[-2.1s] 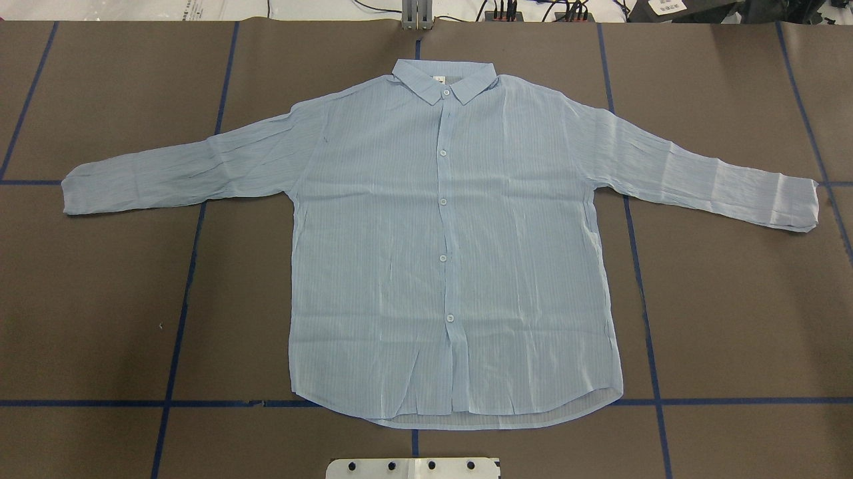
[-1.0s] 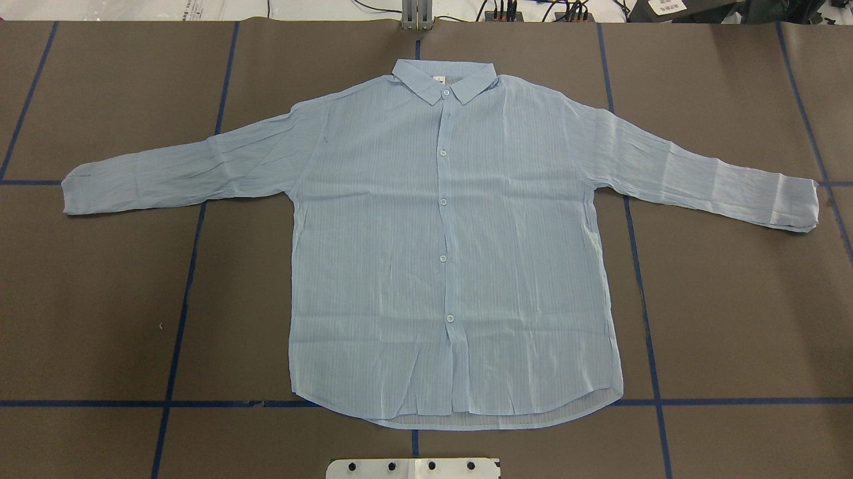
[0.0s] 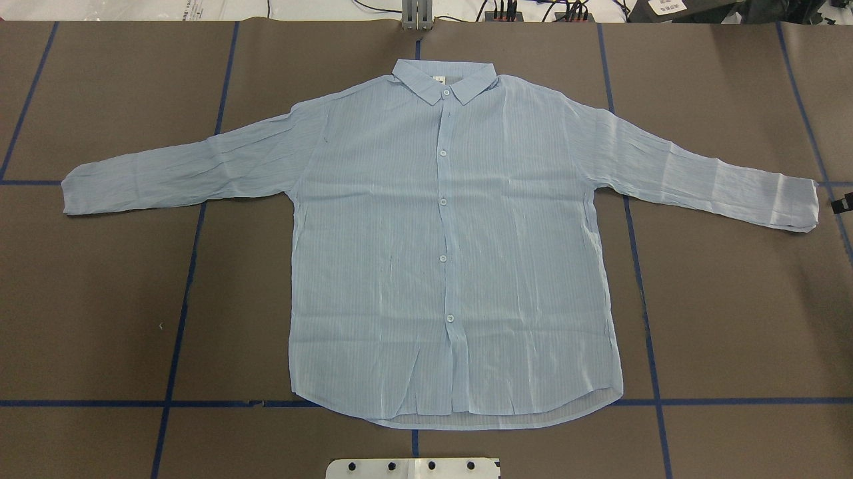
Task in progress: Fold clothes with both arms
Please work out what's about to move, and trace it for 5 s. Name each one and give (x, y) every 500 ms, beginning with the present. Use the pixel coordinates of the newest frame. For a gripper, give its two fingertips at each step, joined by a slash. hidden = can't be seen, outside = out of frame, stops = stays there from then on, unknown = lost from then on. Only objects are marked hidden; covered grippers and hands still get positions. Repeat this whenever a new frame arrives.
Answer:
light blue button-up shirt: (446, 237) (446, 237) (446, 237) (446, 237) (446, 237) (446, 237) (445, 237) (441, 237) (429, 239) (422, 241) (422, 241)
robot's right gripper: (837, 206)/outside (818, 215)/outside (799, 223)/(837, 217) (801, 225)/(826, 222) (802, 227)/(823, 224) (805, 224)/(810, 223) (792, 206)/(793, 206) (730, 148)/(730, 147) (556, 103)/(557, 103) (444, 116)/(446, 116) (395, 150)/(396, 149)

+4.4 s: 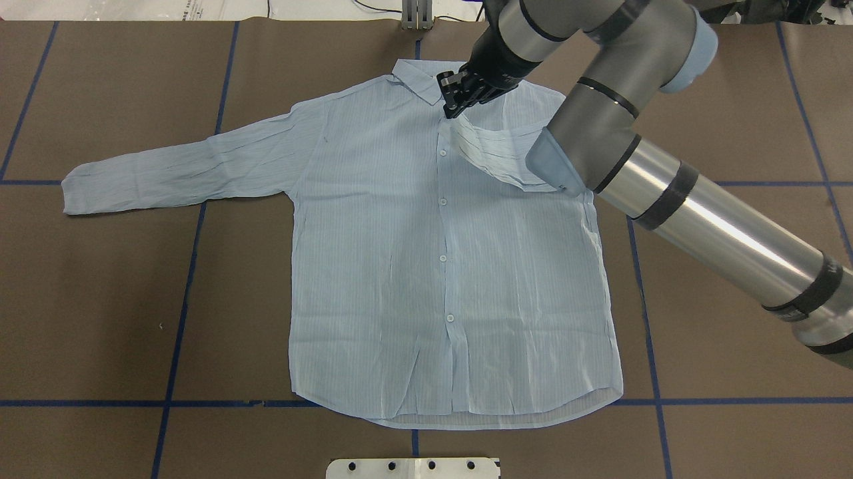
robot's left gripper: outside outside outside outside outside/(28, 155) (33, 191)/(78, 183) (44, 189)/(86, 184) (45, 183)/(84, 181) (52, 182)/(81, 182) (60, 182)/(76, 182) (68, 182)/(71, 182)
robot's right gripper: (451, 114)/(452, 114) (399, 146)/(400, 146) (343, 178)/(363, 171) (324, 178)/(372, 166) (398, 148)/(448, 140) (562, 137)/(612, 122) (678, 137)/(728, 123) (704, 142)/(755, 129) stops

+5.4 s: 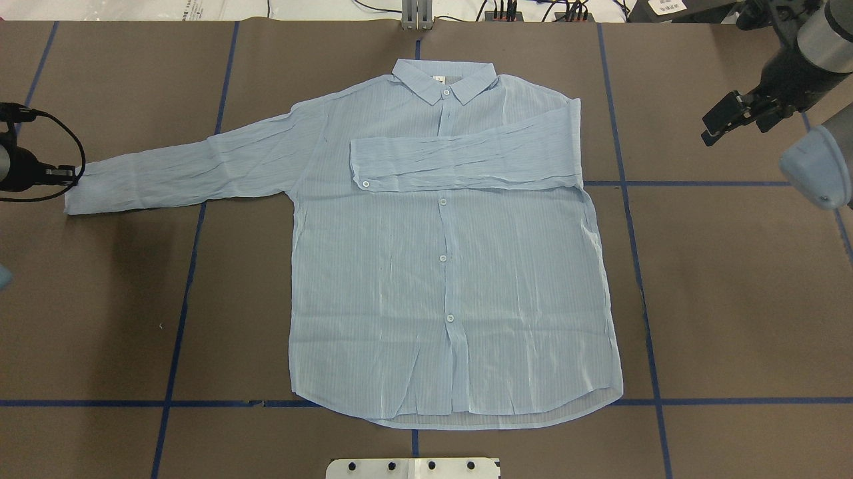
light blue button-up shirt: (421, 242) (421, 242) (421, 242) (421, 242) (421, 242) (421, 242) (423, 241) (432, 242) (442, 245) (448, 249) (449, 251)
robot's left gripper: (65, 182)/(73, 182) (56, 182)/(79, 182) (56, 182)/(79, 183) (57, 182)/(78, 182) (64, 181)/(77, 181) (72, 177)/(73, 177) (98, 142)/(98, 142) (181, 85)/(181, 84) (303, 44)/(303, 44) (381, 67)/(381, 66) (423, 92)/(424, 92)
robot's right gripper: (706, 142)/(757, 129) (705, 142)/(756, 129) (705, 141)/(757, 129) (706, 141)/(757, 129) (706, 141)/(757, 129) (707, 142)/(759, 129) (735, 154)/(787, 142) (785, 181)/(837, 170) (804, 203)/outside stops

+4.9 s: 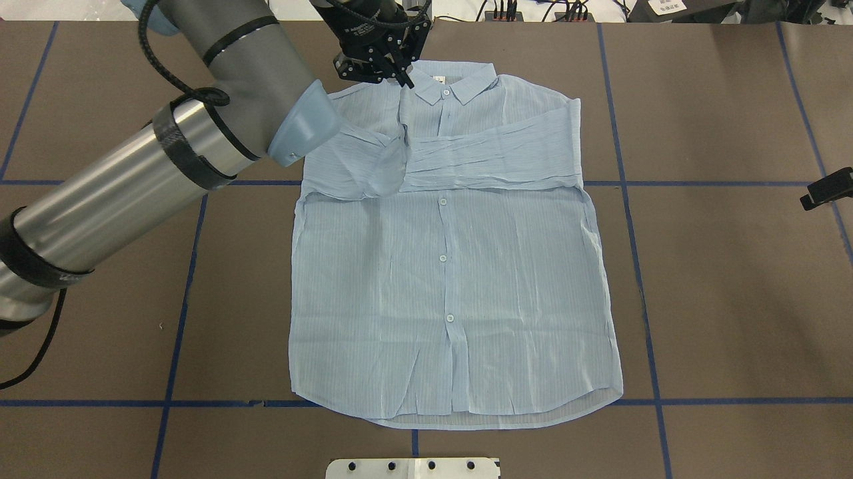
robot's left gripper: (408, 85)/(408, 85) (469, 122)/(469, 122) (493, 140)/(494, 139) (504, 148)/(504, 148) (510, 157)/(523, 148) (482, 169)/(525, 141) (418, 193)/(466, 170) (307, 230)/(361, 216) (261, 248)/(316, 238) stops
robot's right gripper: (805, 204)/outside (804, 204)/outside (805, 206)/outside (804, 206)/outside (802, 204)/outside (797, 200)/(847, 191) (748, 213)/(796, 208) (662, 264)/(710, 262) (601, 329)/(650, 327) (598, 364)/(648, 361) (597, 381)/(640, 377)

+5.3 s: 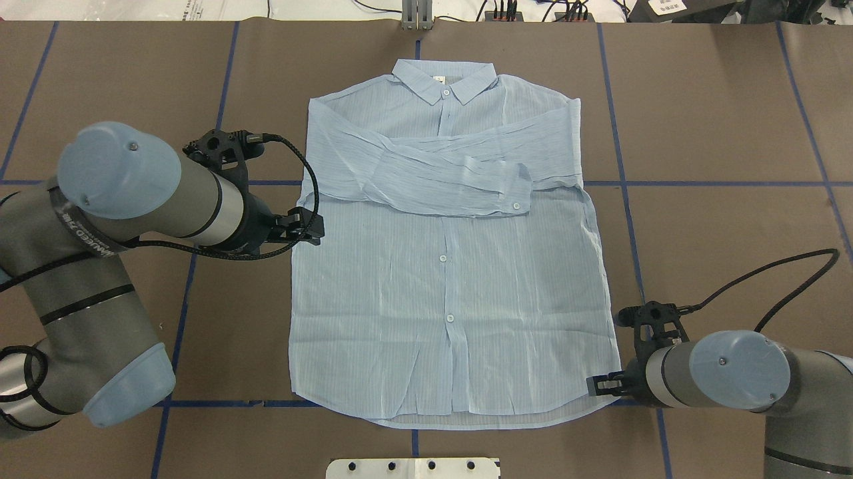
robot's left gripper: (261, 248)/(316, 239) (260, 248)/(315, 238) (259, 248)/(314, 238) (254, 253)/(309, 244) (247, 300)/(298, 288) (268, 377)/(315, 364) (276, 393)/(314, 383) (278, 391)/(312, 383) (285, 393)/(312, 386) (292, 392)/(308, 388) (299, 382)/(300, 381)
robot's right gripper: (594, 386)/(630, 382) (599, 389)/(621, 386) (607, 388)/(617, 387) (610, 379)/(610, 379) (602, 374)/(602, 374) (599, 371)/(600, 371) (600, 370)/(600, 370) (600, 369)/(600, 369) (601, 368)/(601, 368) (602, 366)/(602, 366) (604, 360)/(604, 360)

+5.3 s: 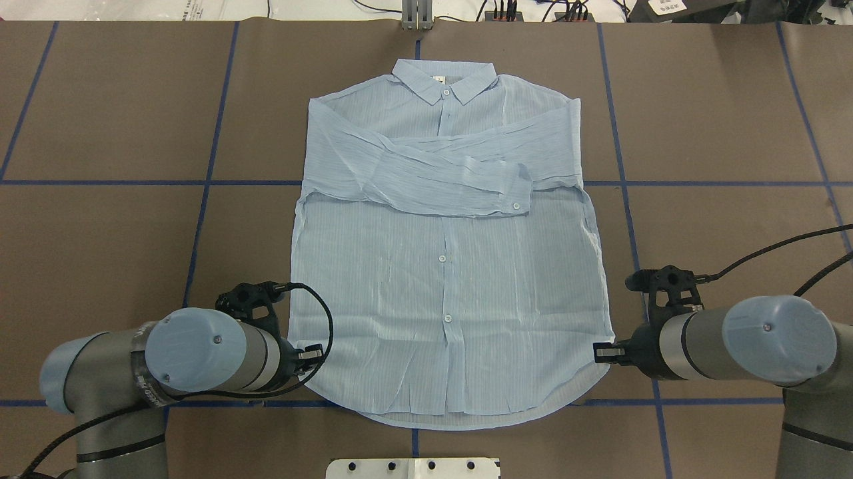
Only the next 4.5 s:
light blue button-up shirt: (449, 250) (449, 241) (450, 235) (450, 230) (449, 225) (449, 220) (452, 191) (450, 168) (449, 158) (447, 155)
robot's left gripper: (300, 370)/(301, 369) (299, 345)/(300, 345) (298, 342)/(299, 342) (300, 337)/(300, 337) (298, 334)/(299, 334) (296, 321)/(297, 321) (292, 250)/(293, 249) (304, 181)/(304, 180) (310, 136)/(310, 136) (308, 114)/(309, 114)
robot's right gripper: (603, 355)/(603, 355) (612, 334)/(612, 334) (625, 316)/(625, 316) (632, 307)/(632, 307) (637, 301)/(638, 301) (636, 286)/(636, 286) (628, 217)/(628, 217) (622, 139)/(622, 139) (607, 99)/(607, 99) (593, 86)/(593, 86)

